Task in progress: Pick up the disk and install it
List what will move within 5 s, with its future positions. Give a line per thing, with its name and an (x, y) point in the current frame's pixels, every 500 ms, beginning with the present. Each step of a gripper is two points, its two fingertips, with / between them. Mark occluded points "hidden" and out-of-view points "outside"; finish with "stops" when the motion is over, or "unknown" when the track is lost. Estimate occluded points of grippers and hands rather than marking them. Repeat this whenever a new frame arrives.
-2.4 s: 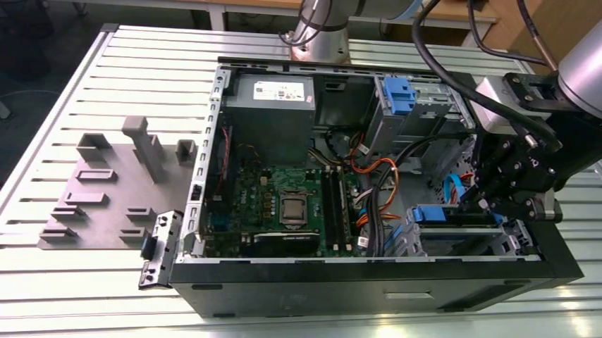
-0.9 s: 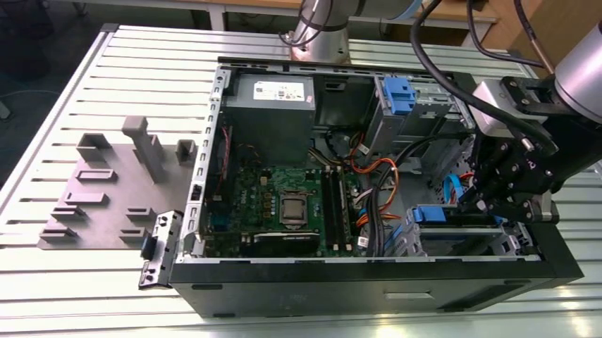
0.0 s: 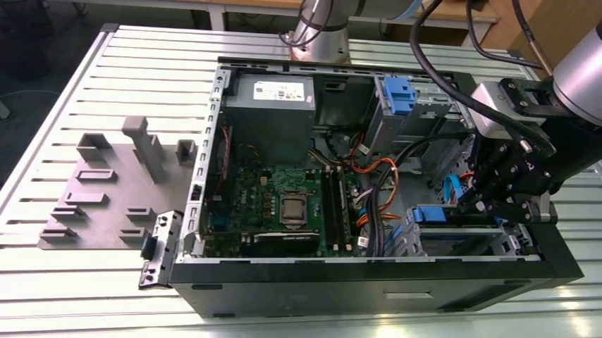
gripper: (470, 206)/(472, 211) (470, 206)/(472, 211) (470, 207)/(471, 211) (469, 207)/(471, 212) (469, 207)/(471, 212) (469, 207)/(471, 212) (467, 203)/(473, 217) (468, 202)/(473, 217) (471, 199)/(477, 213) (474, 195)/(480, 209) (475, 194)/(481, 208)

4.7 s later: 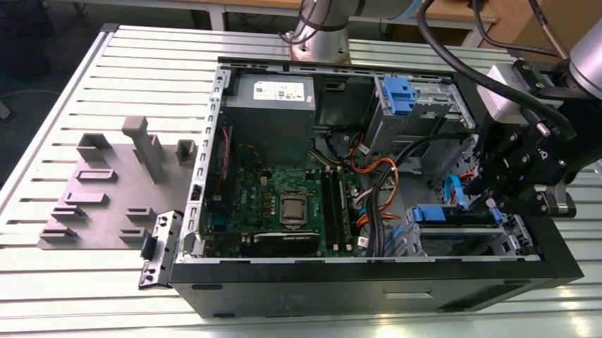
gripper: (475, 194)/(481, 209) (475, 194)/(481, 208) (476, 194)/(482, 208) (477, 194)/(483, 208) (480, 194)/(486, 208) (484, 194)/(490, 208) stops

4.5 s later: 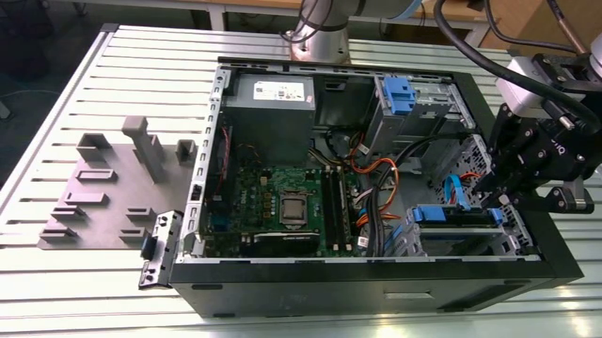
gripper: (487, 191)/(493, 205) (487, 191)/(493, 205) (486, 189)/(492, 203) (482, 183)/(488, 196) (478, 176)/(484, 190) (474, 173)/(480, 185) (473, 171)/(479, 184) (473, 171)/(479, 184) (471, 165)/(482, 190) (470, 158)/(486, 195) (469, 156)/(487, 197)

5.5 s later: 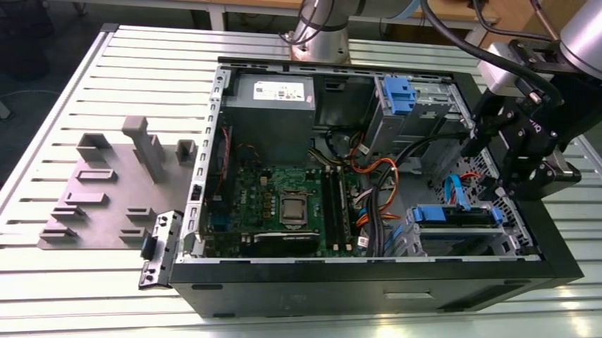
gripper: (472, 157)/(490, 197) (476, 158)/(494, 198) (479, 160)/(498, 200) (479, 163)/(497, 202) (481, 163)/(500, 203) (481, 163)/(500, 203) (481, 164)/(500, 202) (482, 171)/(495, 197) stops

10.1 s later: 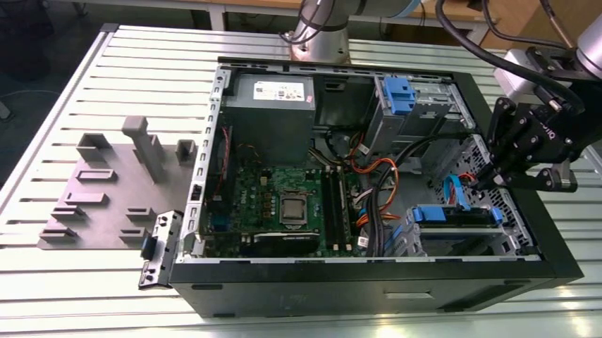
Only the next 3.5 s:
black power connector with red wires: (480, 184) (481, 187) (483, 190) (485, 193) (486, 196) (488, 199) (490, 201) (492, 204)
gripper: (486, 182)/(488, 186) (488, 185)/(490, 190) (490, 189)/(492, 193) (490, 191)/(492, 195) (491, 194)/(493, 198) (492, 197)/(494, 201) (493, 200)/(496, 205) (495, 203)/(497, 207)

